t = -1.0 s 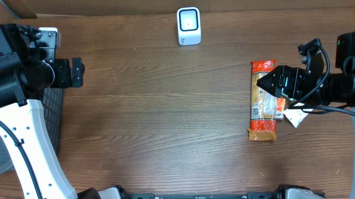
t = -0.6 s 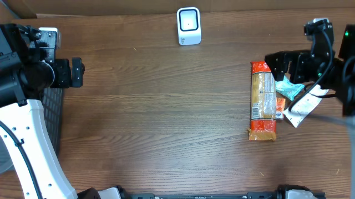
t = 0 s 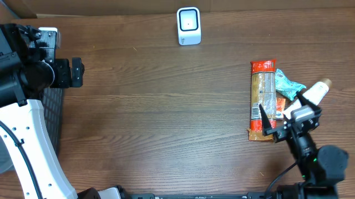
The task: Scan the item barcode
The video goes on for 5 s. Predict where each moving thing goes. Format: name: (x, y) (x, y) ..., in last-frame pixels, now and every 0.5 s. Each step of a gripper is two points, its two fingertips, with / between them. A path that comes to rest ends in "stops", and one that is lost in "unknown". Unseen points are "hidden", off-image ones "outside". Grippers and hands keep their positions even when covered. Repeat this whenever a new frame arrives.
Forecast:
left gripper: (77, 58)/(78, 87) (77, 58)/(78, 87) (77, 58)/(78, 87) (77, 58)/(78, 87) (80, 61)/(87, 86) (87, 67)/(109, 85) (96, 81)/(125, 95) (105, 100)/(138, 111) (110, 111)/(146, 121) stops
right gripper: (260, 104)/(297, 92) (258, 108)/(294, 98) (257, 112)/(291, 104) (256, 115)/(289, 107) stops

